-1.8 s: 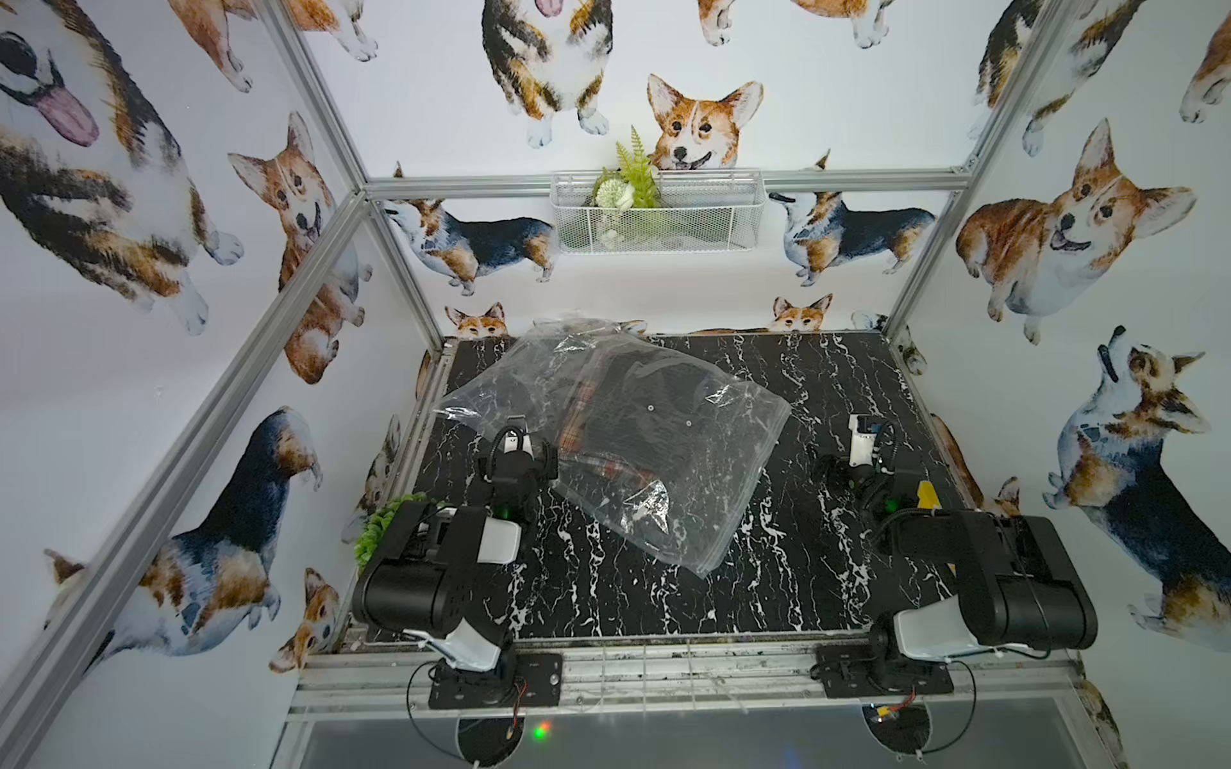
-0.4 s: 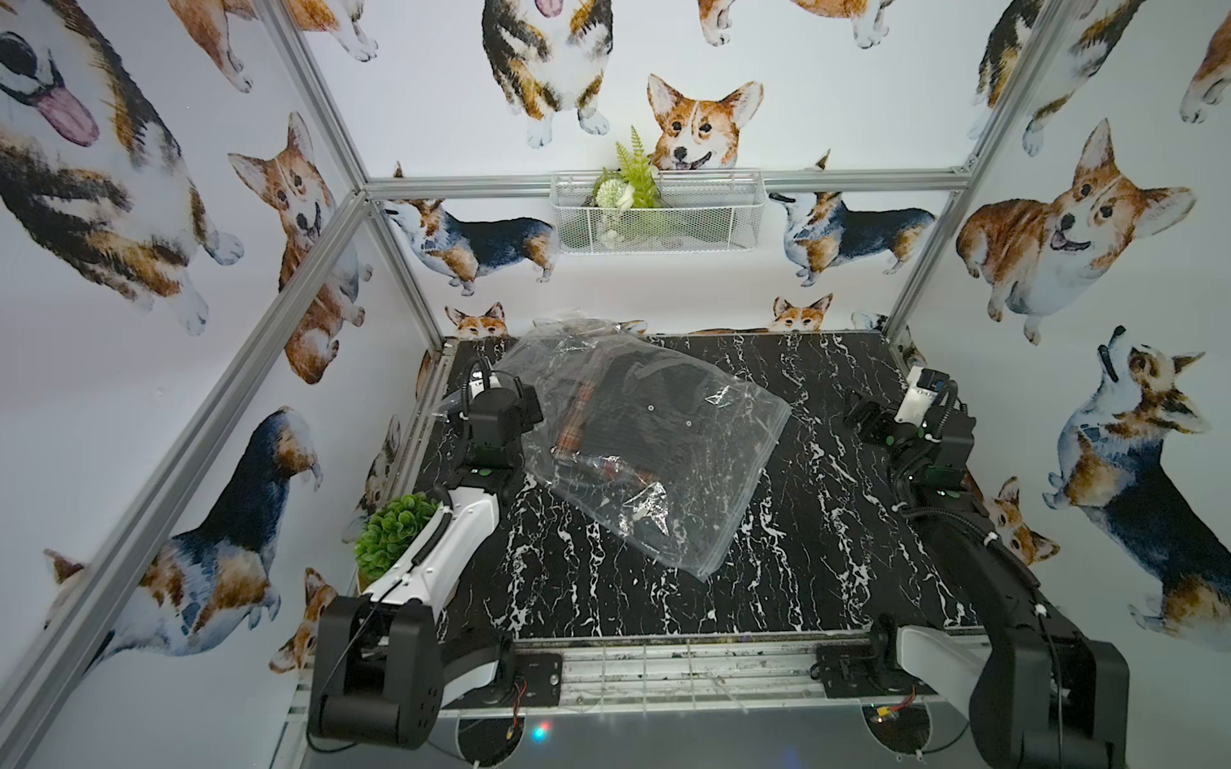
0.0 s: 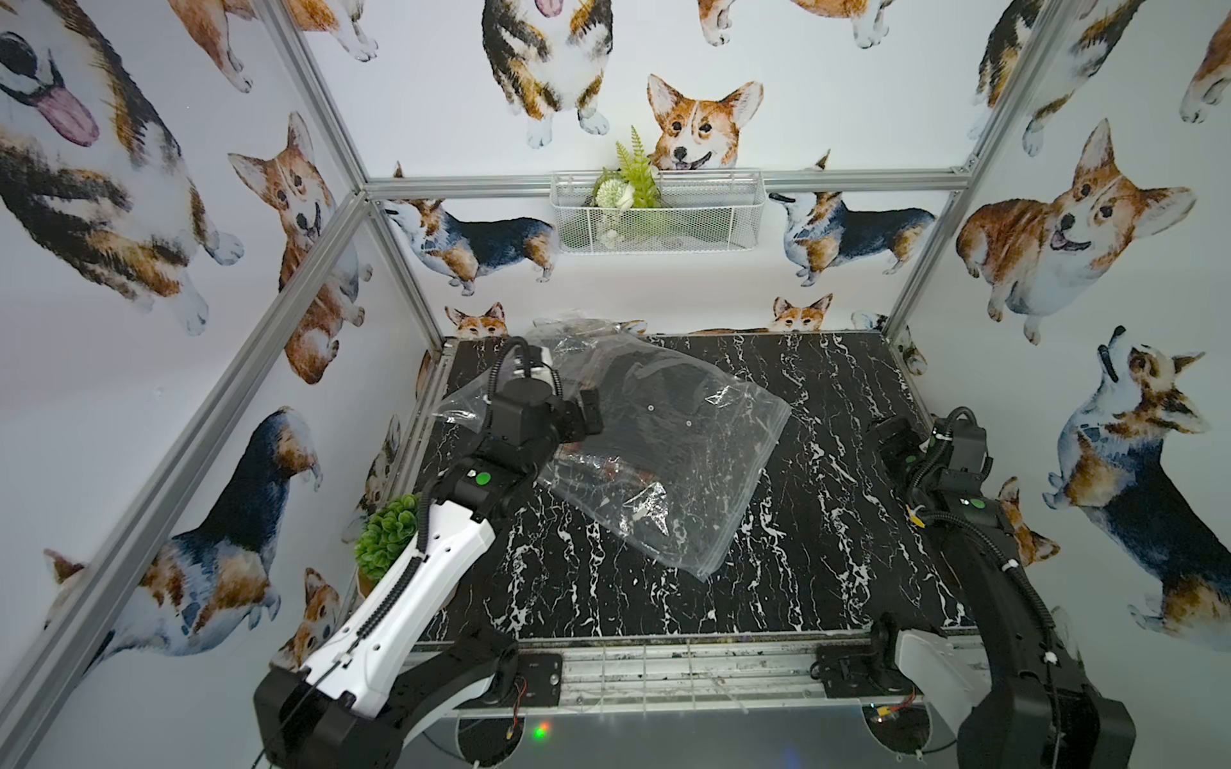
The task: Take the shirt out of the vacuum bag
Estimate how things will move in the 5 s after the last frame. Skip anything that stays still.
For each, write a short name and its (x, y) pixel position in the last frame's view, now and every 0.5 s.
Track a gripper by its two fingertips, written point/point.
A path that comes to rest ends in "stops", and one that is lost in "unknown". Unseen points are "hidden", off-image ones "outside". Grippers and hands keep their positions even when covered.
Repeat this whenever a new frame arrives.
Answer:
robot's left gripper: (541, 397)/(595, 391) (714, 446)/(768, 469) (752, 452)/(796, 476) (725, 455)/(763, 477) (731, 461)/(749, 472) (734, 454)/(735, 455) (738, 390)/(739, 390) (708, 387)/(709, 388) (704, 390)/(705, 390) (693, 405)/(694, 405) (691, 415)/(692, 416)
robot's right gripper: (872, 421)/(895, 462) (909, 413)/(941, 457) (954, 415)/(992, 467) (964, 429)/(998, 483) (956, 432)/(987, 484) (954, 446)/(980, 496) (884, 472)/(903, 517) (820, 475)/(828, 513) (742, 492)/(768, 519) (694, 467)/(723, 491) (672, 465)/(701, 488)

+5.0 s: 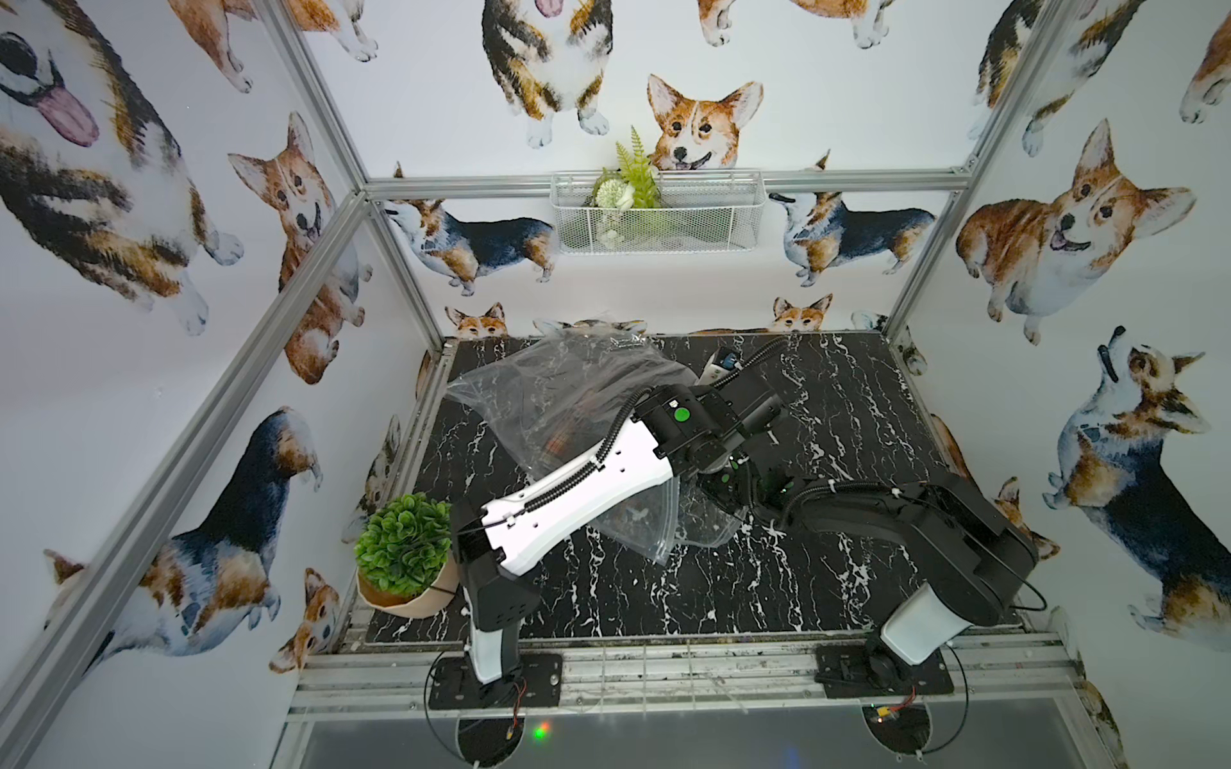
robot's left gripper: (691, 415)/(692, 416) (687, 425)/(688, 425) (687, 428)/(689, 429) (682, 434)/(684, 435) (680, 436)/(681, 437) (678, 439)/(680, 440) (674, 436)/(675, 437) stops
robot's right gripper: (672, 465)/(701, 488) (655, 446)/(683, 468) (657, 447)/(683, 468) (655, 433)/(677, 453) (658, 426)/(668, 434) (662, 429)/(664, 430) (670, 426)/(672, 428) (665, 441)/(676, 450) (674, 450)/(686, 459) (669, 451)/(682, 461) (663, 434)/(669, 439)

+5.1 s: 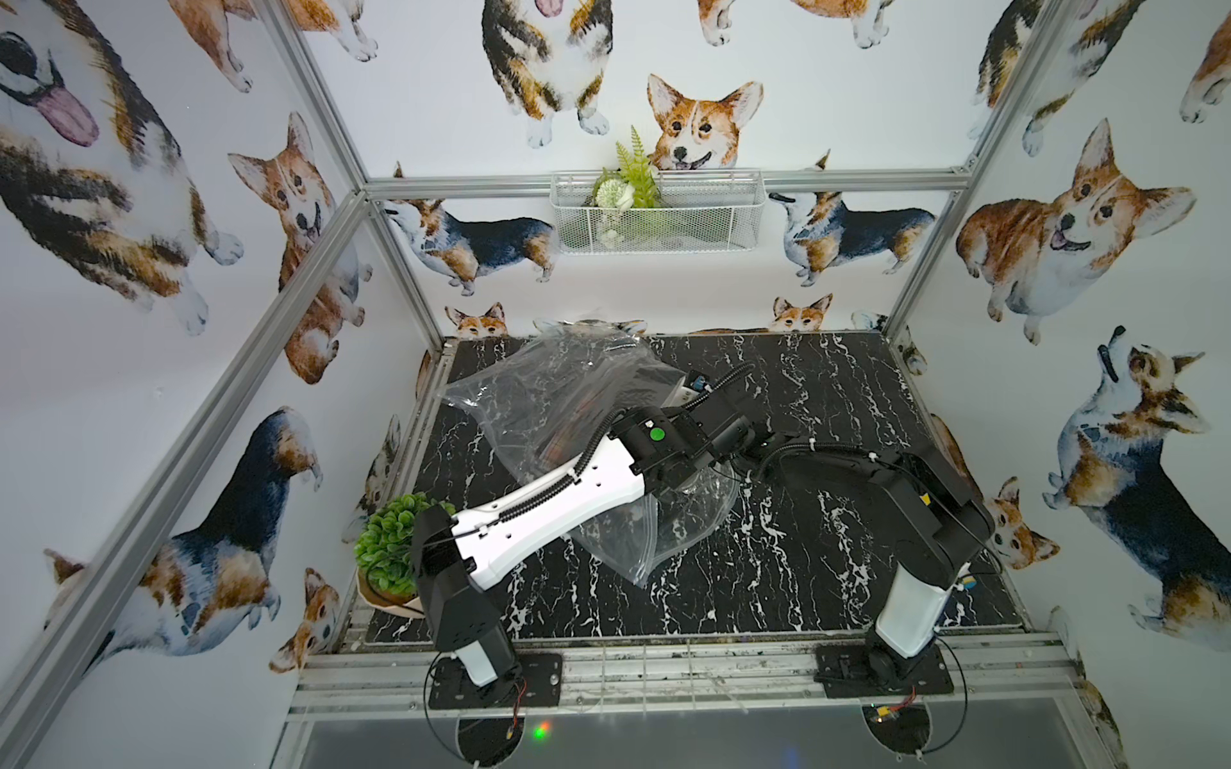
dark grey shirt: (642, 427) (644, 429) (644, 429) (638, 427) (643, 433) (661, 456) (704, 467) (779, 417) (775, 402) (785, 356) (781, 408)
robot's left gripper: (665, 437)/(667, 438) (665, 438)/(667, 438) (665, 439)/(666, 440) (662, 441)/(663, 442) (657, 444)/(658, 445) (643, 436)/(645, 436) (637, 438)/(639, 439) (631, 446)/(633, 446) (623, 455)/(624, 455) (617, 463)/(619, 464) (614, 472)/(615, 472)
robot's right gripper: (660, 433)/(669, 440) (665, 428)/(673, 435) (657, 440)/(666, 446) (646, 434)/(656, 441) (652, 426)/(654, 428) (673, 446)/(675, 448) (733, 438)/(735, 439) (811, 385)/(812, 387) (800, 371)/(802, 373) (807, 327)/(809, 328) (792, 411)/(795, 412)

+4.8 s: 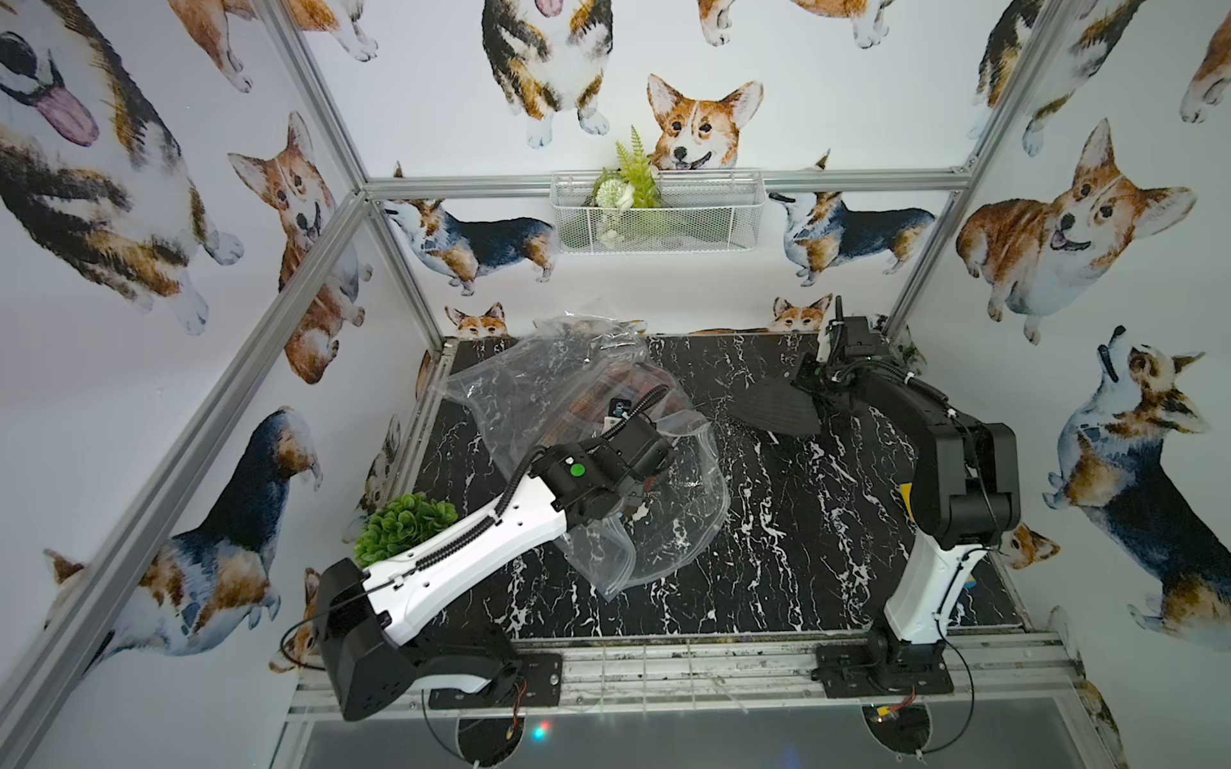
robot's right gripper: (795, 380)/(798, 381) (782, 420)/(799, 430) (785, 427)/(813, 450) (740, 446)/(769, 463) (676, 476)/(708, 488) (642, 477)/(675, 488) (636, 463)/(668, 476) (630, 452)/(659, 465) (626, 442)/(653, 455) (636, 443)/(637, 443) (644, 459)/(646, 460)

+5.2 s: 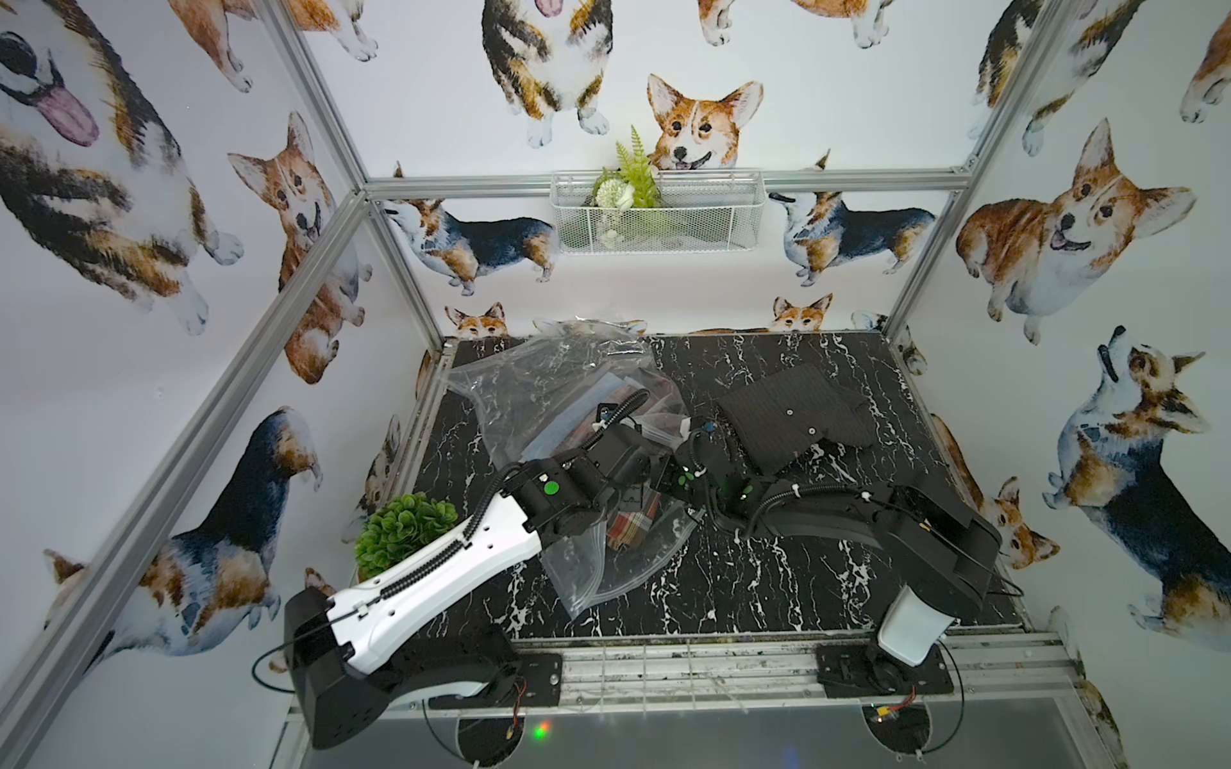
clear plastic vacuum bag: (581, 452) (581, 452) (577, 450) (580, 454) (602, 465) (617, 471) (616, 464) (619, 463) (635, 473) (648, 480) (651, 482)
brown and orange plaid shirt: (617, 471) (617, 471) (608, 463) (622, 485) (640, 508) (642, 534) (637, 542) (643, 564) (655, 571) (672, 576) (682, 577)
light blue shirt: (592, 434) (592, 434) (587, 431) (589, 438) (618, 452) (637, 463) (633, 463) (638, 467) (652, 479) (662, 487) (664, 488)
robot's left gripper: (621, 475)/(623, 475) (621, 474)/(623, 474) (619, 475)/(621, 475) (618, 476)/(620, 476) (621, 473)/(623, 473) (624, 468)/(625, 468) (629, 468)/(631, 469) (632, 468)/(634, 468) (637, 453)/(638, 453) (640, 444)/(641, 444) (631, 453)/(632, 453)
robot's right gripper: (648, 466)/(651, 468) (631, 467)/(651, 476) (630, 460)/(631, 461) (639, 456)/(643, 458) (663, 461)/(667, 462) (658, 495)/(662, 496) (634, 509)/(638, 510) (649, 535)/(653, 536) (661, 553)/(665, 553) (665, 563)/(667, 563) (679, 556)/(680, 555)

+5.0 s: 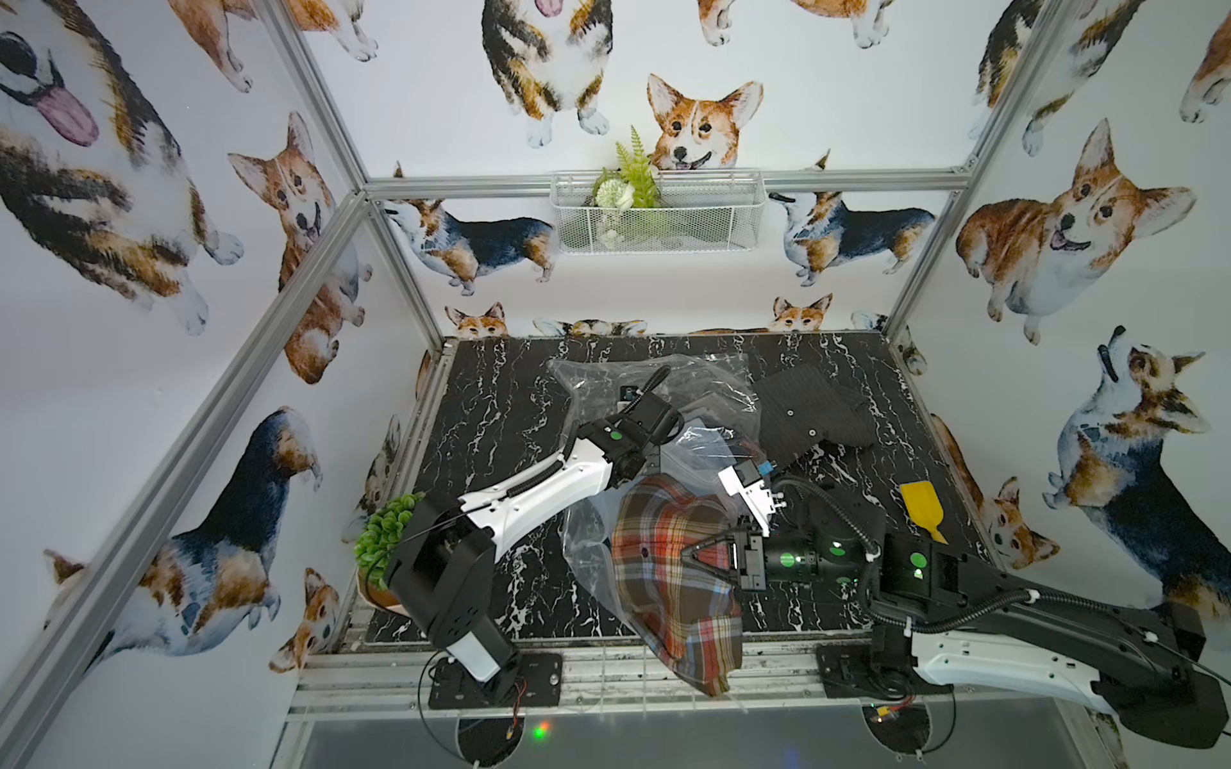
clear plastic vacuum bag: (652, 483) (632, 476) (600, 475) (576, 484) stops
brown and orange plaid shirt: (677, 579) (751, 552) (822, 520) (847, 487) (816, 435) (799, 379) (794, 398) (793, 415) stops
light blue shirt: (665, 488) (642, 486) (611, 483) (586, 483) stops
robot's left gripper: (631, 452)/(633, 452) (612, 449)/(613, 449) (548, 445)/(549, 444) (526, 472)/(527, 471) (539, 475)/(540, 474) (547, 475)/(549, 474) (552, 476)/(554, 475) stops
robot's right gripper: (681, 555)/(683, 554) (747, 526)/(747, 524) (843, 493)/(845, 491) (848, 467)/(853, 466) (841, 413)/(847, 416) (811, 334)/(815, 338) (798, 364)/(801, 367) (789, 420)/(792, 423) (804, 413)/(807, 417) (799, 393)/(818, 406) (813, 406)/(837, 424)

